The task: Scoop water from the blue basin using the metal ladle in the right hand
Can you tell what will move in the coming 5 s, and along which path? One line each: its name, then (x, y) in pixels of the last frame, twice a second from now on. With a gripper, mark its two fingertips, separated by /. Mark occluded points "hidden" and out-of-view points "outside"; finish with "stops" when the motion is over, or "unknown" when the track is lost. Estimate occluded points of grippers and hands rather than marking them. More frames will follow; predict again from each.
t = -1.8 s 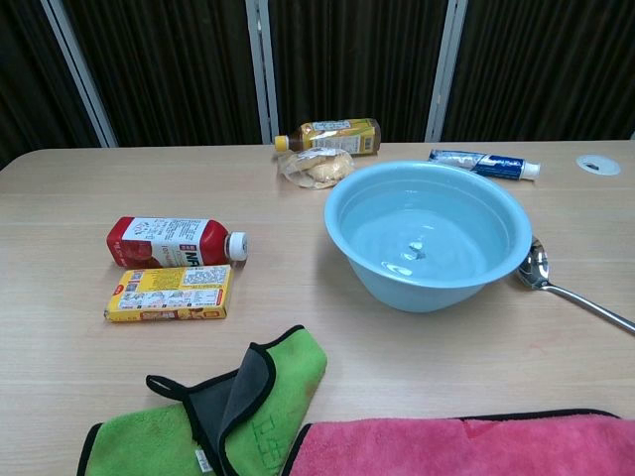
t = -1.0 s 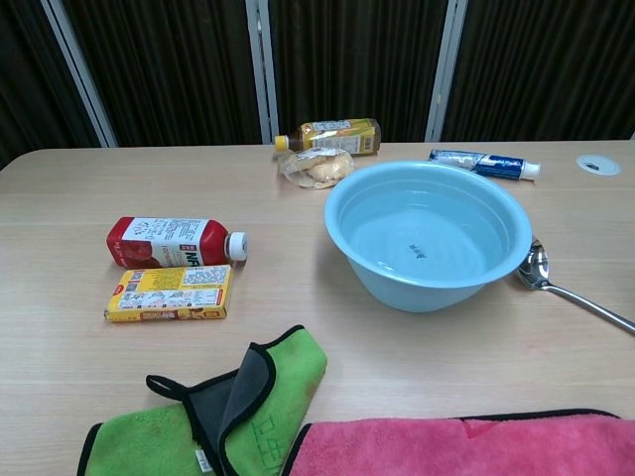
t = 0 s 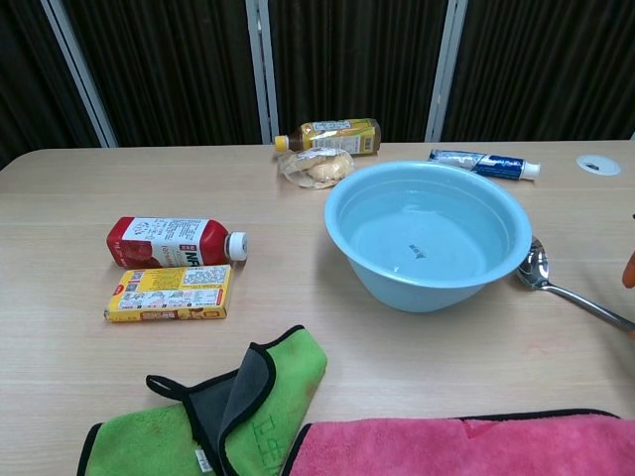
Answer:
metal ladle: (593, 306) (593, 306) (593, 306) (593, 306) (593, 306) (590, 310) (593, 312) (606, 308) (625, 309) (633, 296) (633, 258)
gripper with orange fingertips: (628, 286)/(632, 334) (598, 292)/(602, 336) (601, 285)/(604, 322) (603, 296)/(604, 334) (604, 304)/(603, 339) (603, 314)/(602, 331) (614, 322)/(609, 330) (631, 314)/(630, 321) outside outside outside

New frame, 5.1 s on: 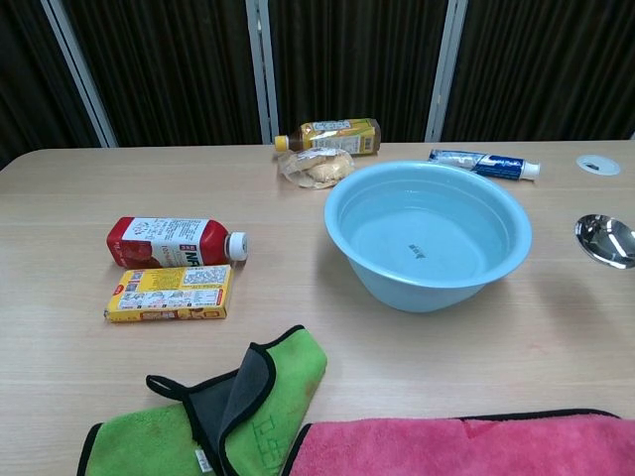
metal ladle: (633, 249) (633, 229) (627, 238) (601, 228) (555, 229) (511, 212) (491, 213) (480, 226) (475, 240) (470, 234) (471, 205)
gripper with orange fingertips: outside outside outside (633, 209)/(633, 215) (598, 209)/(593, 217) (555, 193)/(548, 201) (529, 197)/(523, 204) (512, 216)/(506, 223) (499, 236)/(494, 243) (492, 229)/(487, 237) (495, 200)/(489, 208)

